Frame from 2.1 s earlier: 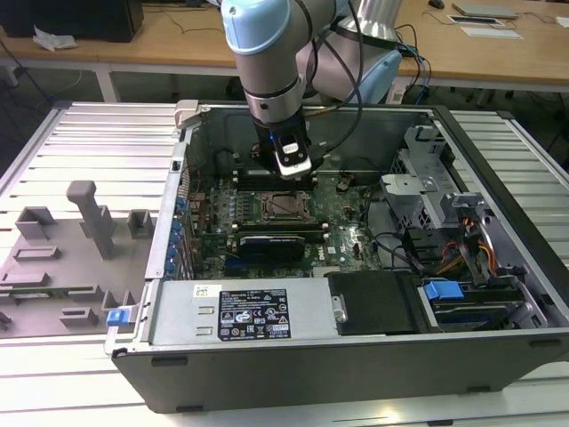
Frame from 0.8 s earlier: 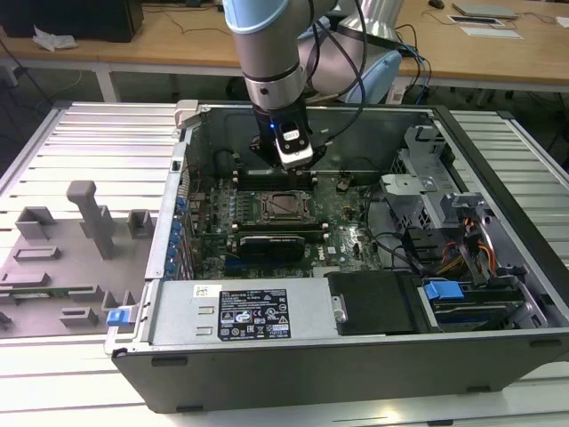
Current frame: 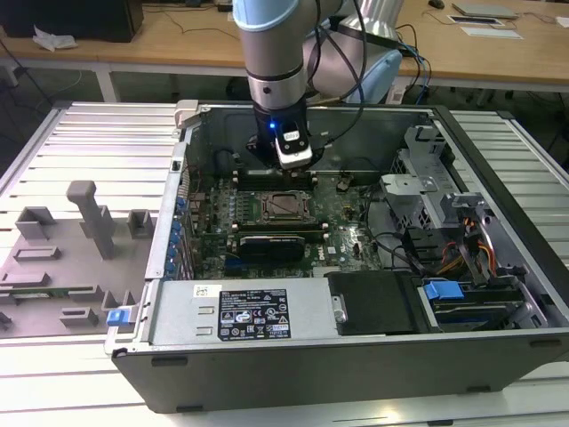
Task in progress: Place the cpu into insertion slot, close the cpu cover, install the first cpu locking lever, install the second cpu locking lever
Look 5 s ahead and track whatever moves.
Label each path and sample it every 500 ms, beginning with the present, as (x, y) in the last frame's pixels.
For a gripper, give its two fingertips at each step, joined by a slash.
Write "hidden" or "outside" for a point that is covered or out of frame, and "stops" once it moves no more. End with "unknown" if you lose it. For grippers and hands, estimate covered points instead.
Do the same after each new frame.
gripper: (288, 185)/(288, 185) (284, 188)/(283, 188) (282, 193)/(281, 193) (282, 195)/(282, 195) (286, 195)/(286, 195) (286, 196)/(286, 196) (287, 202)/(286, 202) (287, 202)/(287, 202) (288, 196)/(287, 195) stops

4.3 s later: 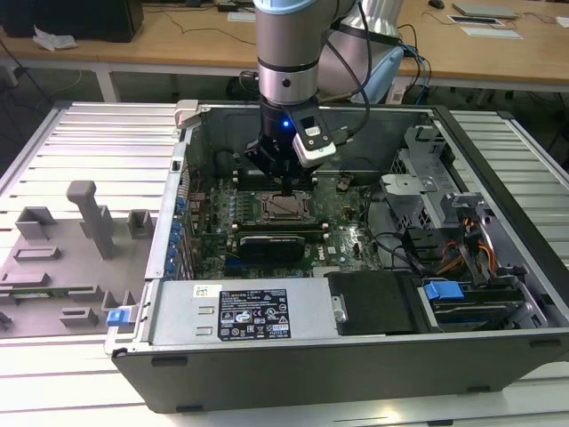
gripper: (288, 193)/(287, 193) (288, 193)/(288, 193) (288, 193)/(288, 193) (288, 192)/(288, 192) (288, 190)/(288, 190) (288, 192)/(288, 192) (289, 194)/(288, 194) (289, 198)/(289, 198) (289, 202)/(289, 202) (290, 207)/(289, 207) (290, 208)/(289, 208)

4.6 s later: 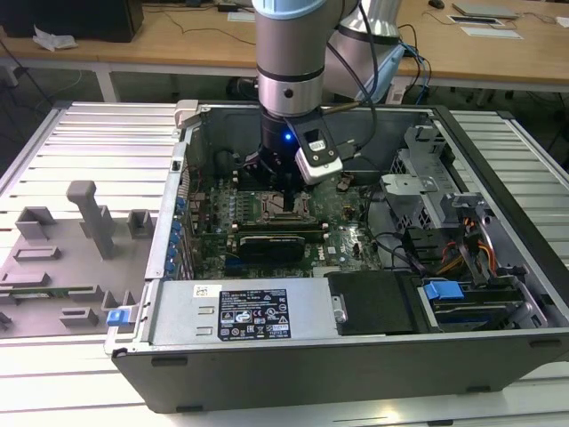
gripper: (290, 207)/(289, 207) (290, 208)/(289, 208) (288, 209)/(288, 209) (284, 207)/(284, 207) (281, 210)/(280, 210) (278, 211)/(278, 211) (276, 213)/(275, 213) (273, 216)/(272, 216) (268, 217)/(268, 217) (264, 218)/(264, 218) (263, 220)/(263, 220)

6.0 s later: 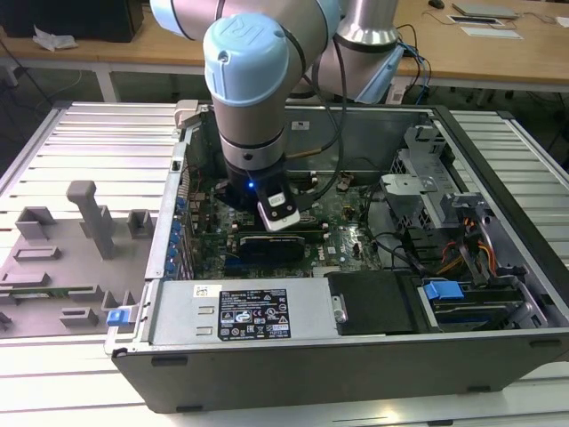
gripper: (262, 221)/(262, 221) (261, 222)/(261, 222) (261, 222)/(261, 222) (261, 221)/(261, 221) (261, 215)/(261, 215) (262, 211)/(262, 211) (274, 212)/(274, 212) (287, 211)/(286, 211) (287, 204)/(287, 204) (290, 201)/(289, 201) (292, 198)/(292, 198)

